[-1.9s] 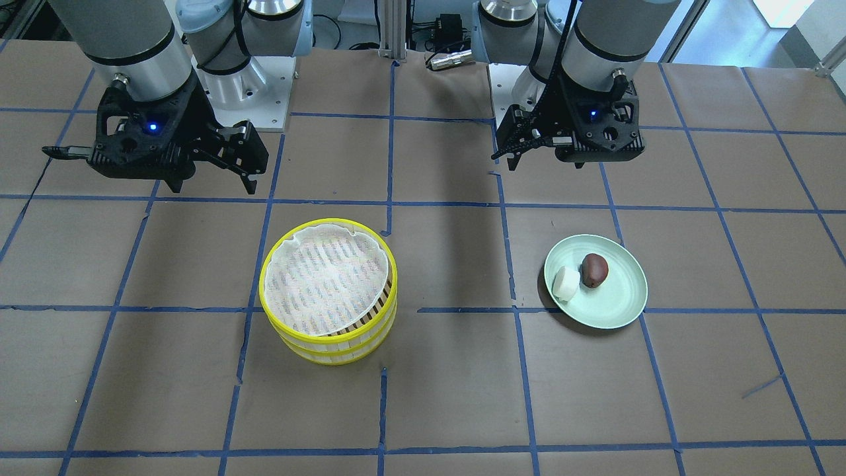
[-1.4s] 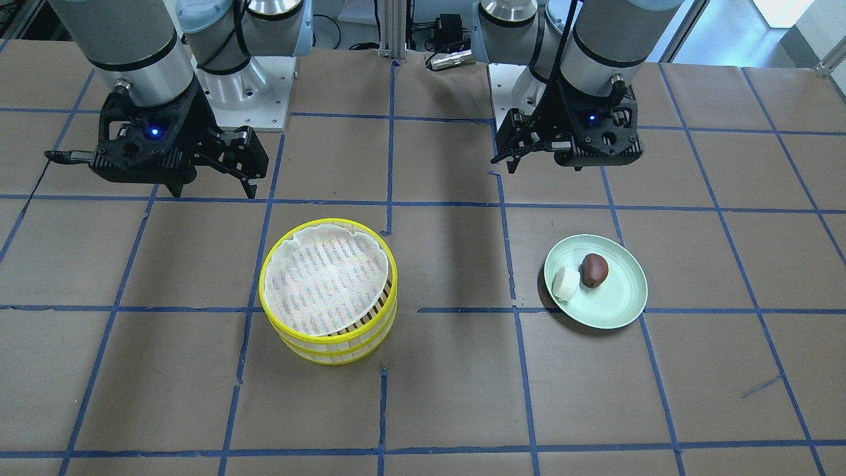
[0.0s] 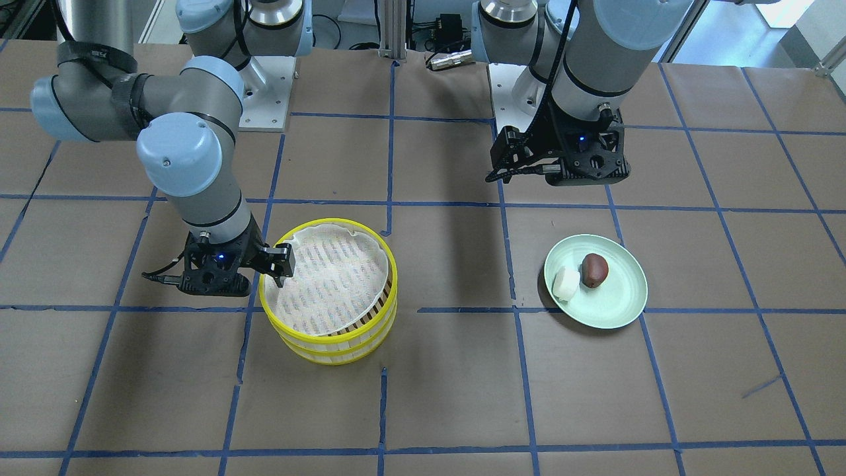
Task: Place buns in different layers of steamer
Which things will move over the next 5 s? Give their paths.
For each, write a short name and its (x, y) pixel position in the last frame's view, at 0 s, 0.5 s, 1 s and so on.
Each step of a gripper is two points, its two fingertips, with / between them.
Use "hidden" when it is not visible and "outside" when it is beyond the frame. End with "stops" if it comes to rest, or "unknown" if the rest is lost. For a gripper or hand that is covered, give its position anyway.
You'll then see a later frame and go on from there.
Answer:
yellow steamer layer with white liner: (328, 284) (326, 284) (319, 284) (270, 278) (220, 273) (176, 268) (163, 266) (161, 264) (162, 264) (163, 263) (155, 262)
robot's left gripper: (564, 176)/(507, 179) (564, 177)/(507, 180) (562, 179)/(505, 182) (564, 180)/(507, 182) (608, 202)/(553, 203) (634, 265)/(585, 253) (611, 285)/(568, 265) (598, 290)/(559, 267) (590, 291)/(554, 270) (575, 284)/(562, 277) (583, 284)/(579, 283)
robot's right gripper: (280, 280)/(238, 279) (274, 281)/(251, 280) (264, 279)/(259, 279) (247, 273)/(242, 273) (160, 265)/(155, 265) (108, 265)/(102, 265) (88, 260)/(82, 260) stops

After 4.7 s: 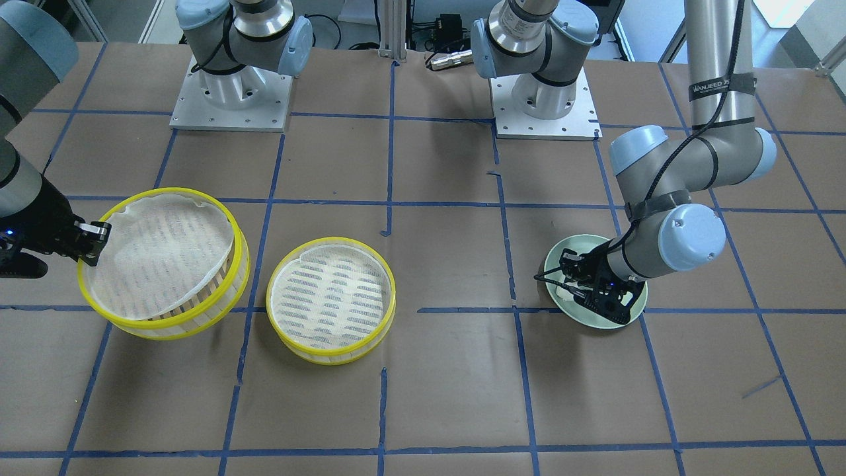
yellow steamer layer with white liner: (164, 263) (147, 261) (141, 260) (141, 259) (140, 258) (138, 259) (136, 259) (142, 261) (176, 269) (263, 284) (296, 284)
white bun: (566, 282) (543, 288) hidden hidden hidden hidden hidden hidden (352, 274) hidden hidden
robot's left gripper: (576, 283)/(569, 280) (575, 282)/(572, 282) (450, 274)/(446, 274) (347, 269)/(343, 270) (344, 273)/(327, 275) (356, 271)/(310, 275) (361, 275)/(314, 279) (388, 280)/(338, 284) (481, 289)/(432, 293) (576, 283)/(530, 284) (618, 277)/(574, 275)
robot's right gripper: (94, 259)/(89, 259) (84, 257)/(78, 256) (70, 255)/(64, 255) (71, 255)/(66, 255) (71, 255)/(66, 255) (70, 255)/(64, 255) (67, 255)/(62, 255) (68, 255)/(62, 255) (123, 262)/(117, 261) (202, 268)/(197, 268) (256, 271)/(252, 270)

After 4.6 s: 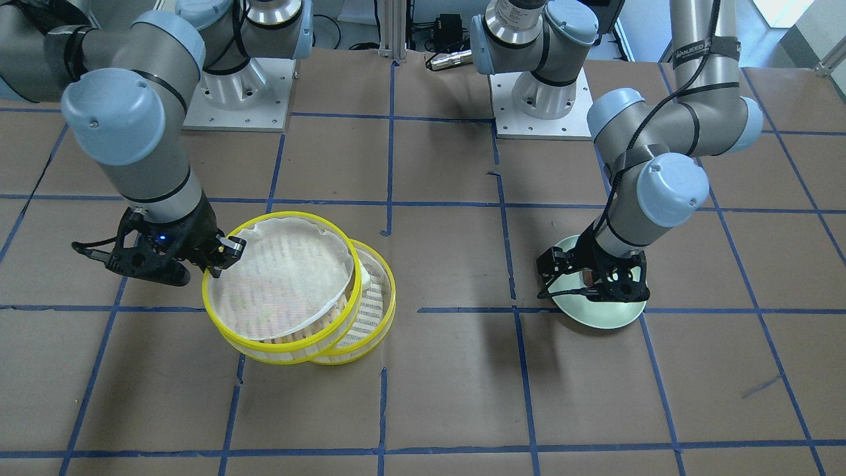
yellow steamer layer with white liner: (283, 287) (299, 284) (315, 280) (323, 280) stops
robot's left gripper: (588, 279)/(543, 279) (622, 277)/(578, 275) (618, 275)/(575, 273) (616, 274)/(573, 272) (609, 267)/(568, 264) (604, 268)/(570, 266) (597, 269)/(584, 268) (604, 270)/(600, 270) stops
robot's right gripper: (215, 270)/(210, 269) (263, 270)/(258, 269) (263, 264)/(258, 263) (262, 266)/(257, 265) (264, 266)/(259, 265) (264, 268)/(260, 267) (264, 267)/(260, 266) (265, 267)/(260, 266) (266, 270)/(261, 269) (267, 269)/(261, 268) (275, 272)/(244, 267)

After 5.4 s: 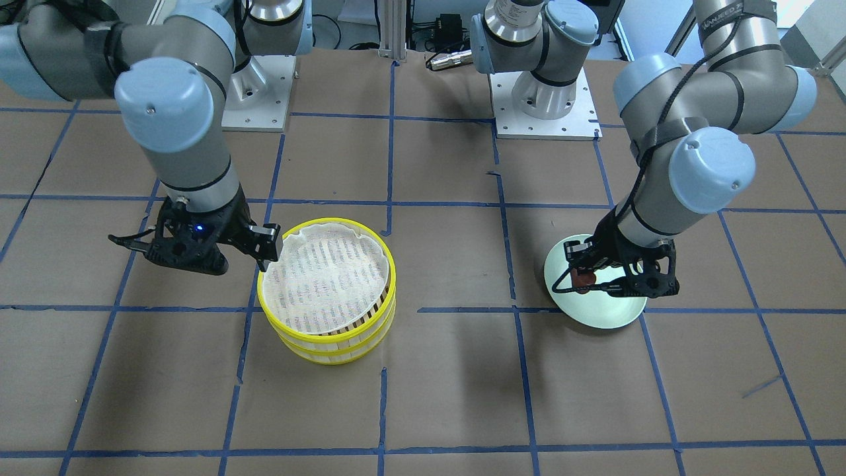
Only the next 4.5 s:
brown bun: (583, 278) (476, 265) (408, 259) (361, 257) (338, 262) (343, 269) (355, 270) (368, 271) stops
robot's left gripper: (577, 271)/(572, 271) (472, 259)/(467, 259) (349, 236)/(344, 236) (333, 249)/(328, 250) (344, 256)/(309, 258) (344, 257)/(307, 258) (384, 250)/(342, 252) (554, 208)/(494, 209) (617, 157)/(555, 159) (594, 156)/(535, 157)
robot's right gripper: (260, 260)/(215, 252) (224, 195)/(167, 187) (203, 178)/(138, 169) (207, 177)/(141, 170) (209, 176)/(143, 170) (209, 176)/(143, 169) (210, 174)/(143, 168) (216, 174)/(149, 170) (220, 173)/(153, 169) (244, 174)/(176, 172)

